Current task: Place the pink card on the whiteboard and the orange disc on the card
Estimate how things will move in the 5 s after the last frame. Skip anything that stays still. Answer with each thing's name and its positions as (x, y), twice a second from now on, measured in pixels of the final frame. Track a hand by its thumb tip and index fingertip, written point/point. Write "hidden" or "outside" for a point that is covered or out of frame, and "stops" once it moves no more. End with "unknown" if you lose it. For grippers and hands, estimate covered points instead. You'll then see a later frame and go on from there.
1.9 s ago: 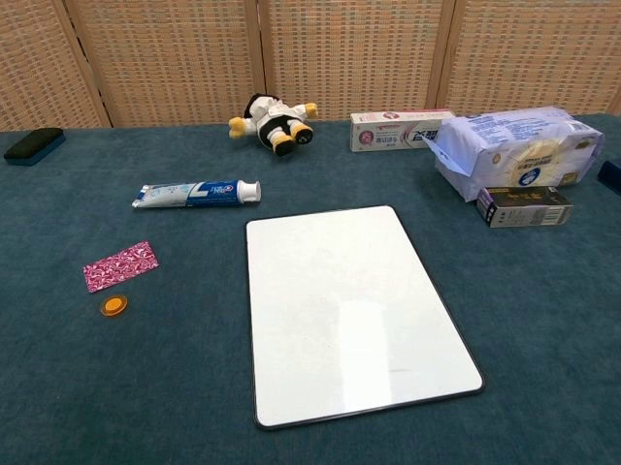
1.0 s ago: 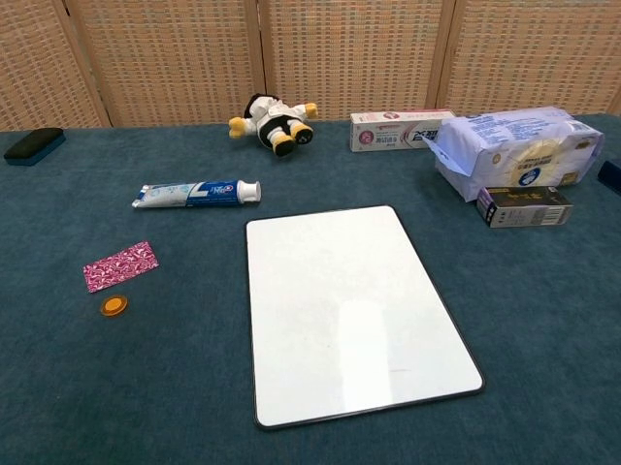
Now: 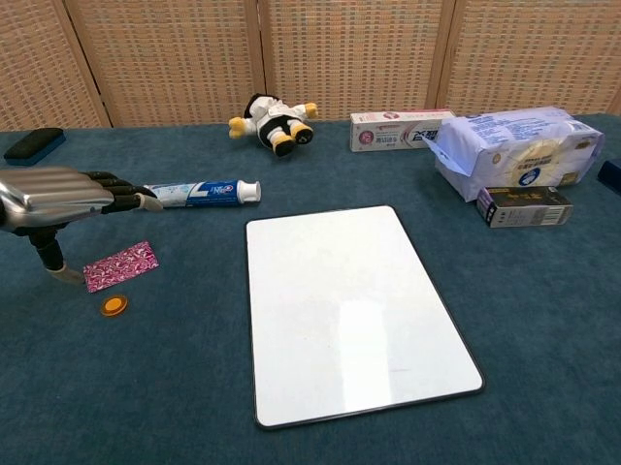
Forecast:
pink patterned card: (120, 266) (120, 266) (120, 266) (120, 266) (120, 263) (130, 248) (172, 236) (269, 247) (326, 265) (335, 267) (335, 267)
silver five-fingered robot hand: (82, 280)/(161, 208) (82, 287)/(167, 221) (83, 293)/(164, 243) (84, 292)/(153, 247) (88, 284)/(149, 242) (102, 260)/(145, 226) (145, 242)/(179, 212) (242, 257)/(278, 222) (294, 276)/(351, 212) (275, 264)/(349, 181) (148, 287)/(204, 237)

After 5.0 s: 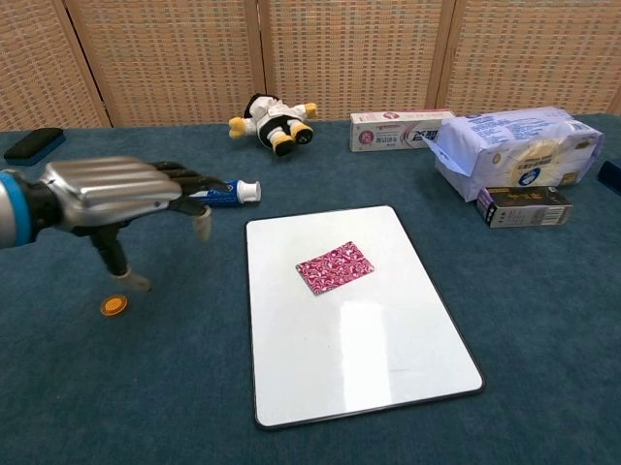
orange disc: (114, 305) (114, 305) (114, 305) (114, 305) (114, 306) (121, 288) (193, 242) (281, 245) (322, 254) (331, 261) (332, 264)
silver five-fingered robot hand: (148, 287)/(204, 237) (96, 303)/(139, 265) (85, 325)/(127, 288) (99, 318)/(132, 290) (102, 318)/(128, 294) (110, 299)/(133, 276) (184, 253)/(203, 231) (275, 257)/(291, 235) (317, 265)/(330, 244) (322, 270)/(359, 209) (236, 215)/(285, 121)

